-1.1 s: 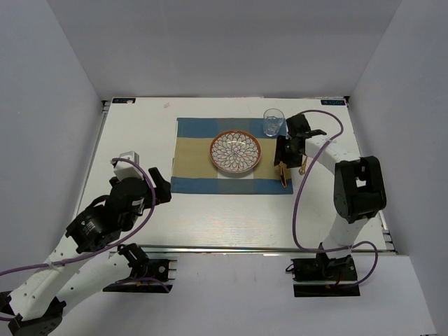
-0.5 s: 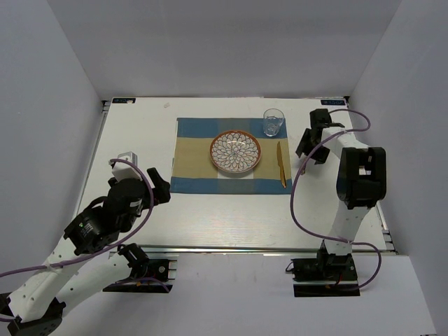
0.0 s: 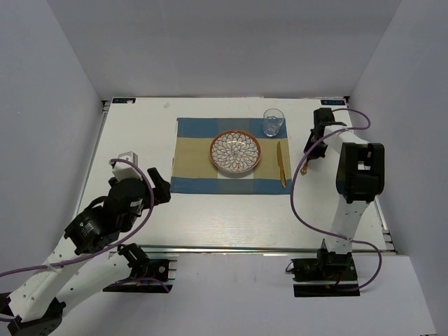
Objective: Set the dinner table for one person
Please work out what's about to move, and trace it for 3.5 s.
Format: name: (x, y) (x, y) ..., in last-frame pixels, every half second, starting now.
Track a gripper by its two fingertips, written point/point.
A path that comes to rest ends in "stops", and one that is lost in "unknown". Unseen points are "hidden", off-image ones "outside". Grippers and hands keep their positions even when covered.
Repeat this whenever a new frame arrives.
gold fork: (309, 153) (237, 129) (181, 161) stops
robot's left gripper: (143, 188)/(168, 183) (130, 190)/(154, 182) (121, 195)/(142, 184) (121, 195)/(142, 184) (121, 195)/(142, 184) (121, 195)/(142, 184) (121, 195)/(144, 184) (136, 191)/(162, 184)
robot's right gripper: (309, 158)/(309, 158) (237, 137)/(237, 137) (182, 163)/(182, 163) (183, 160)/(183, 160) (183, 162)/(184, 162) (171, 155)/(190, 159) (242, 156)/(266, 155) (311, 185)/(339, 186)

